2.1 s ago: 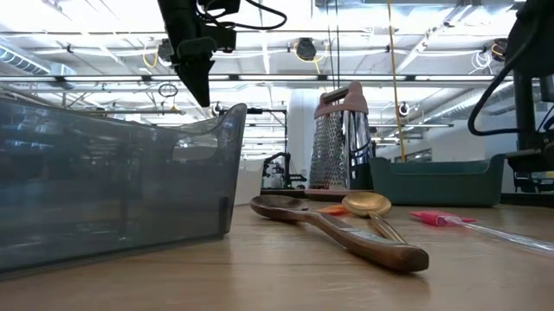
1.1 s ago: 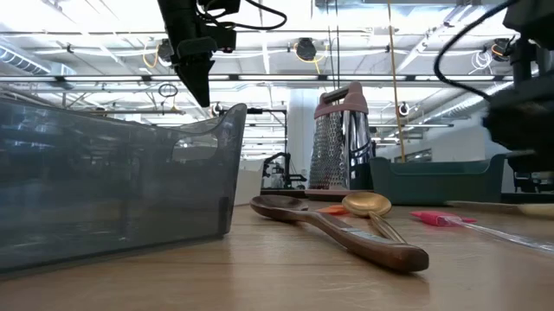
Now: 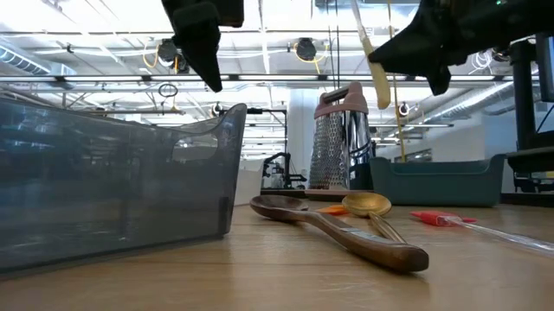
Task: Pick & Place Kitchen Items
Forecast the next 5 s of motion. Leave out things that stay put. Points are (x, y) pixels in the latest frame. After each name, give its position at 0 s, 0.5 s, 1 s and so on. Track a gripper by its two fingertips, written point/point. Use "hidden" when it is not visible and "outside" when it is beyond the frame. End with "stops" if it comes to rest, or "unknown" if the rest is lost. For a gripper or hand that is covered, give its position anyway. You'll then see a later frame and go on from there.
knife with light wooden handle: (370, 52) (360, 86) (337, 63) (322, 52) (317, 51) (316, 52) (316, 53) (316, 54) (314, 60) (298, 64) (247, 68)
robot's left gripper: (219, 92)/(220, 90) (194, 69)/(192, 66) (190, 7)/outside (229, 52)/(229, 46) (279, 81)/(283, 76) (301, 92)/(308, 82) (319, 87)/(330, 74) (323, 85)/(328, 79) (322, 94)/(325, 90) (303, 96)/(306, 92) (232, 103)/(234, 100)
robot's right gripper: (369, 59)/(370, 64) (357, 89)/(359, 93) (333, 69)/(334, 73) (317, 55)/(317, 59) (314, 60)/(314, 64) (314, 60)/(314, 63) (314, 60)/(314, 63) (314, 64)/(314, 67) (314, 72)/(315, 74) (314, 77)/(315, 81) (316, 87)/(317, 92)

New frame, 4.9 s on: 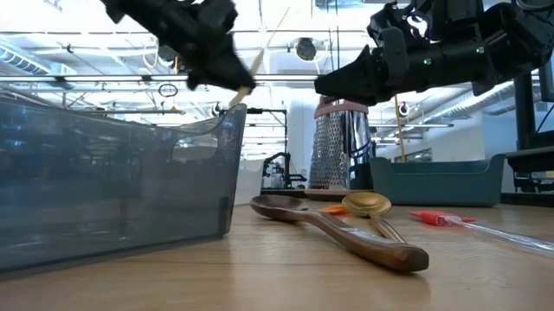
knife with light wooden handle: (258, 62) (201, 89) (148, 115) (159, 124) hidden hidden hidden hidden hidden hidden hidden
robot's left gripper: (253, 91)/(255, 87) (179, 134)/(182, 130) (118, 114)/(122, 110) (130, 118)/(134, 114) (144, 141)/(148, 139) (146, 148)/(151, 145) (147, 150)/(152, 146) (148, 127)/(154, 123) (141, 81)/(145, 78) (125, 86)/(130, 81) (85, 151)/(93, 150)
robot's right gripper: (315, 85)/(317, 90) (317, 93)/(318, 100) (318, 97)/(319, 103) (319, 102)/(320, 108) (320, 105)/(321, 111) (320, 108)/(322, 114) (321, 109)/(322, 115) (315, 90)/(317, 95) (312, 77)/(315, 80) (312, 79)/(315, 83) (313, 85)/(316, 89)

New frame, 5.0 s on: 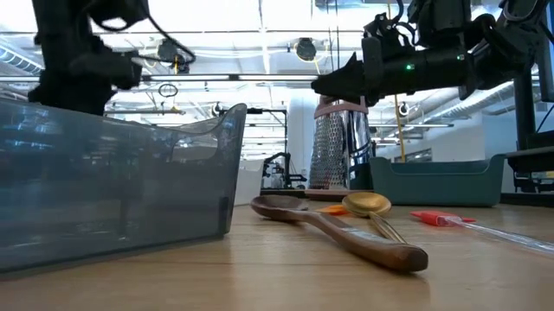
robot's left gripper: (85, 151)/(93, 150) (96, 184)/(107, 184) (92, 186)/(103, 186) (34, 199)/(49, 196) outside outside outside/(17, 209) (3, 216)/(28, 210) (22, 214)/(31, 212) (35, 209)/(35, 209) (72, 152)/(72, 152)

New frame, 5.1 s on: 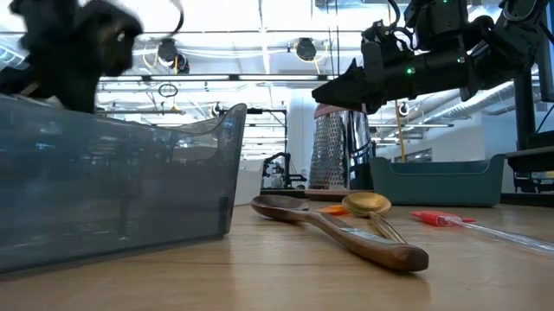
green spatula with clear handle: hidden (106, 25) (100, 58) (79, 117) (74, 150) (68, 187) (68, 216) stops
translucent gray bin: (113, 186) (113, 186) (113, 186) (113, 186) (110, 186) (100, 185) stops
robot's left gripper: (92, 129)/(92, 129) (189, 19)/(189, 19) (192, 67)/(192, 67) (170, 115)/(170, 114) (146, 154)/(147, 153) (143, 173)/(144, 172) (123, 171)/(132, 165) (163, 84)/(171, 76) (117, 119)/(124, 116) (122, 125)/(127, 123) (128, 125)/(132, 123)
robot's right gripper: (313, 94)/(316, 98) (314, 95)/(317, 99) (314, 97)/(317, 101) (314, 97)/(317, 101) (314, 97)/(317, 101) (314, 97)/(317, 101) (314, 97)/(317, 101) (314, 97)/(317, 101) (314, 98)/(317, 102) (315, 102)/(318, 106) (315, 105)/(319, 110)

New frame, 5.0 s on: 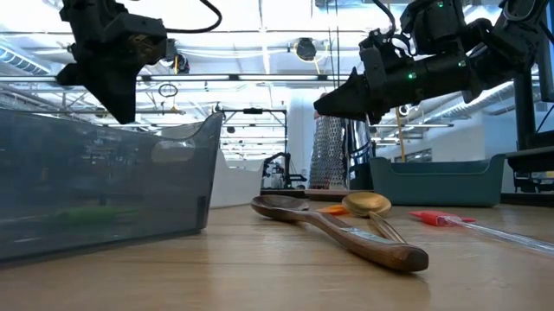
yellow spatula with clear handle: hidden hidden hidden hidden hidden hidden hidden (97, 59) (108, 36) (92, 115) (81, 171)
white plastic bin: (211, 180) (211, 180) (211, 180) (212, 180) (208, 180) (204, 180) (200, 180) stops
robot's left gripper: (128, 125)/(132, 123) (96, 134)/(107, 134) (63, 177)/(86, 181) (80, 195)/(104, 198) (82, 203)/(98, 205) (96, 205)/(97, 205) (97, 168)/(99, 167) (143, 97)/(144, 95) (187, 31)/(188, 28) (154, 137)/(155, 134) (128, 179)/(135, 172)
robot's right gripper: (315, 105)/(319, 110) (316, 106)/(319, 111) (316, 107)/(319, 111) (316, 107)/(319, 111) (316, 107)/(319, 111) (316, 106)/(319, 111) (316, 106)/(319, 110) (316, 106)/(319, 110) (316, 106)/(319, 110) (312, 80)/(315, 83) (313, 63)/(316, 64)

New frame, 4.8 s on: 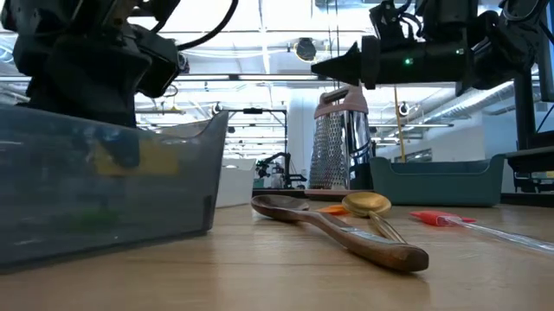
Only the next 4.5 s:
yellow spatula with clear handle: (80, 152) (83, 198) (85, 217) stops
robot's left gripper: (129, 170)/(132, 167) (137, 183)/(154, 164) (187, 83)/(201, 55) (239, 24)/outside (261, 49)/(267, 32) (298, 70)/(304, 56) (314, 137)/(322, 131) (320, 182)/(336, 177) (314, 182)/(329, 180) (318, 202)/(334, 202)
robot's right gripper: (312, 68)/(316, 70) (313, 62)/(316, 63) (312, 82)/(315, 84) (319, 92)/(319, 96) (346, 53)/(335, 68) (348, 70)/(340, 86) (344, 80)/(339, 89) (367, 95)/(361, 99) (357, 104)/(353, 103) (349, 111)/(348, 110)

